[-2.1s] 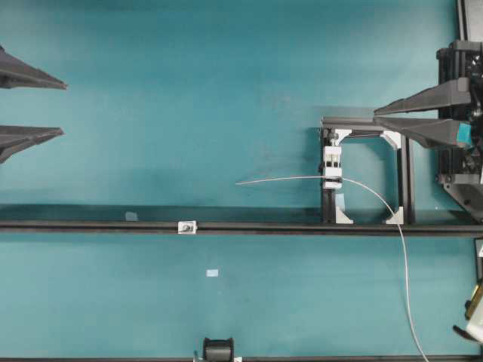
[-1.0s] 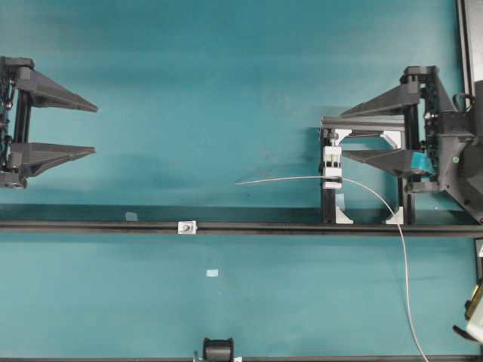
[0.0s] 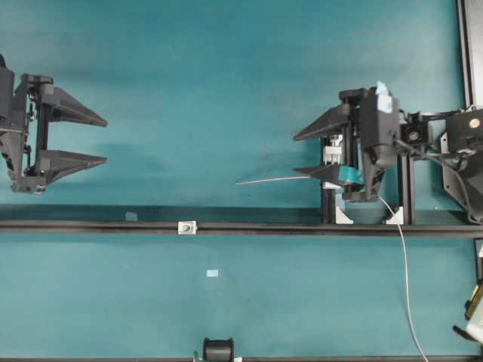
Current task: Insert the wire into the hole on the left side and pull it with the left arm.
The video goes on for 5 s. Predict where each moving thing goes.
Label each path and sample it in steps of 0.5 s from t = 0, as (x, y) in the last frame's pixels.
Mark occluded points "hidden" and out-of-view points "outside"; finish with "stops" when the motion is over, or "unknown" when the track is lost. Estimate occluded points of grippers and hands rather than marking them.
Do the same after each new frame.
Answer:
thin white wire: (383, 201) (383, 201) (383, 201) (383, 201) (383, 201) (383, 201) (379, 201) (364, 206) (370, 213) (368, 223) (356, 237)
robot's left gripper: (92, 142) (92, 141) (93, 141) (93, 141) (93, 141) (93, 141) (93, 141) (92, 141) (94, 143) (104, 178) (131, 214)
robot's right gripper: (311, 154) (296, 164) (287, 171) (281, 173) (280, 173) (280, 174) (280, 173) (290, 162) (300, 159) (300, 190) (287, 214)

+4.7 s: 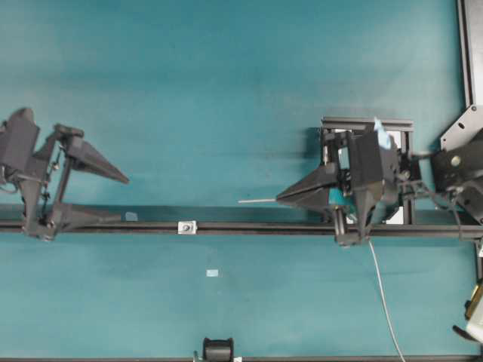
thin white wire: (365, 229) (351, 243) (343, 257) (340, 258) (333, 259) (320, 261) (316, 262) (315, 262) (315, 262) (309, 261) (306, 260)
robot's left gripper: (110, 197) (143, 217) (148, 222) (150, 225) stops
robot's right gripper: (295, 201) (281, 224) (276, 239) (272, 238) (266, 238) (262, 233) (261, 231) (260, 232) (260, 232) (256, 232) (252, 231)

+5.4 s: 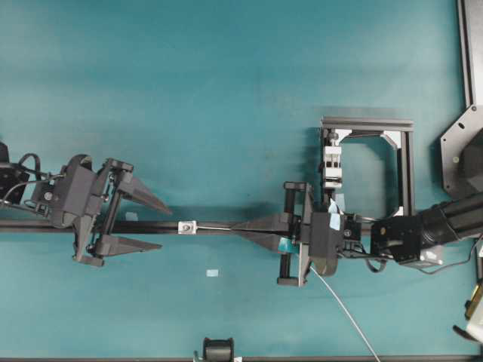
thin white wire: (303, 259) (299, 259) (294, 258) (289, 258) (287, 257) (285, 257) (284, 257) stops
robot's left gripper: (153, 227) (153, 227) (153, 227) (153, 227) (153, 227) (153, 227) (153, 228) (153, 227) (162, 231) (166, 228) (166, 225)
robot's right gripper: (249, 232) (244, 231) (234, 231) (227, 231) (223, 231) (220, 231) (219, 232) (217, 227) stops

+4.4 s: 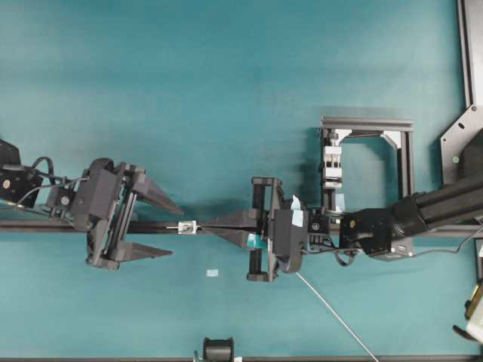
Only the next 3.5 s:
thin white wire: (282, 256) (282, 259) (282, 262) (280, 265) (269, 264) (265, 259) (266, 260) (260, 259)
robot's left gripper: (164, 230) (167, 225) (166, 225) (161, 224) (129, 216) (95, 221) (90, 212) (89, 212)

